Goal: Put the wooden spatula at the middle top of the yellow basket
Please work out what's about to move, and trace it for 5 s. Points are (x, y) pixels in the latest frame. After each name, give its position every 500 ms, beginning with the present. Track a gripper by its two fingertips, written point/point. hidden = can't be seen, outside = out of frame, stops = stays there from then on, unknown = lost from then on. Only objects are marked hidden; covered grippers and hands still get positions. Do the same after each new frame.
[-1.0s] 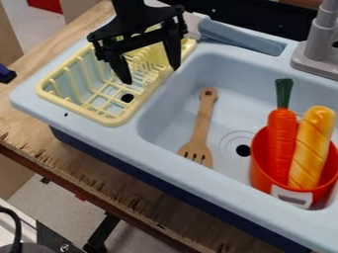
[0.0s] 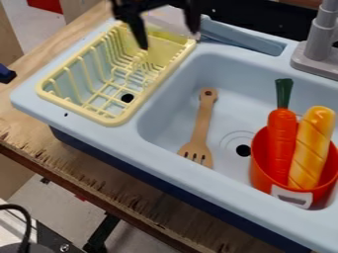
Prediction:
wooden spatula: (200, 134) (200, 134) (200, 134) (200, 134) (200, 134) (200, 134) (200, 134) (200, 134) (201, 135) (210, 139) (214, 140)
black robot gripper: (144, 49)/(194, 33) (177, 84)/(225, 70) (184, 109)/(230, 97) (184, 119)/(230, 108) (175, 123)/(221, 117) (176, 126)/(222, 122) (180, 130)/(226, 124) (185, 135)/(230, 127) (189, 134)/(228, 126) (199, 132)/(223, 127) (201, 131)/(221, 126)

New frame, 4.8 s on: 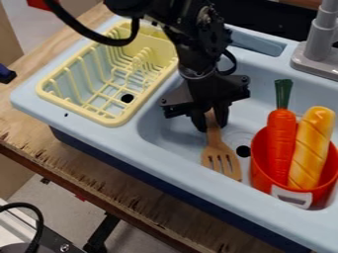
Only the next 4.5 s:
wooden spatula: (215, 140) (212, 141) (210, 138) (208, 108) (186, 83) (156, 67) (139, 58) (128, 54) (126, 61) (126, 61)
black robot gripper: (203, 132)/(223, 127) (198, 130)/(218, 125) (195, 124)/(215, 119) (191, 95)/(212, 89) (169, 69)/(189, 62) (137, 54)/(156, 46) (115, 48)/(131, 39) (99, 46)/(113, 36) (95, 60)/(117, 41) (92, 61)/(123, 36)

